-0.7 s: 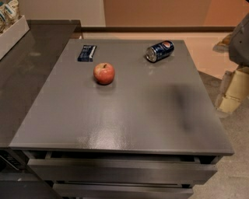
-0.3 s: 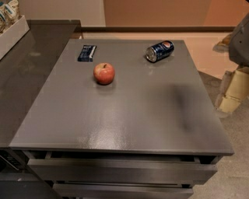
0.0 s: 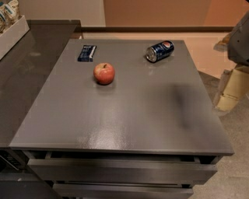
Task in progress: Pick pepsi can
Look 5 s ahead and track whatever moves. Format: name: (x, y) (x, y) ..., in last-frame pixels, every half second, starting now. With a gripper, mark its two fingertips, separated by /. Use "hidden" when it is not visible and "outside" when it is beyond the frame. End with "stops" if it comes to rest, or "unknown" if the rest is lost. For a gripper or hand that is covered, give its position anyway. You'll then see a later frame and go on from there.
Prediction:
robot gripper with tan fingers: (219, 113)/(216, 48) (202, 103)/(217, 45) (187, 90)/(217, 43) (175, 75)/(216, 42) (168, 61)/(216, 41) (166, 53)/(215, 43) (165, 50)/(214, 44) (160, 48)/(211, 46) (153, 47)/(204, 49) (147, 44)/(196, 54) (144, 43)/(191, 56)

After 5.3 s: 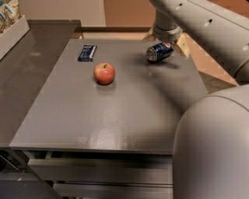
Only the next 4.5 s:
blue Pepsi can: (160, 51) (160, 51) (160, 51) (160, 52) (161, 52) (161, 51) (160, 47) (158, 42) (157, 38) (159, 33)
robot gripper with tan fingers: (143, 42)/(187, 58) (142, 43)/(184, 59) (142, 45)/(182, 61) (144, 48)/(179, 62) (151, 53)/(170, 61) (152, 52)/(169, 59) (151, 49)/(168, 56) (148, 44)/(167, 50) (147, 41)/(168, 46) (148, 37)/(170, 41)

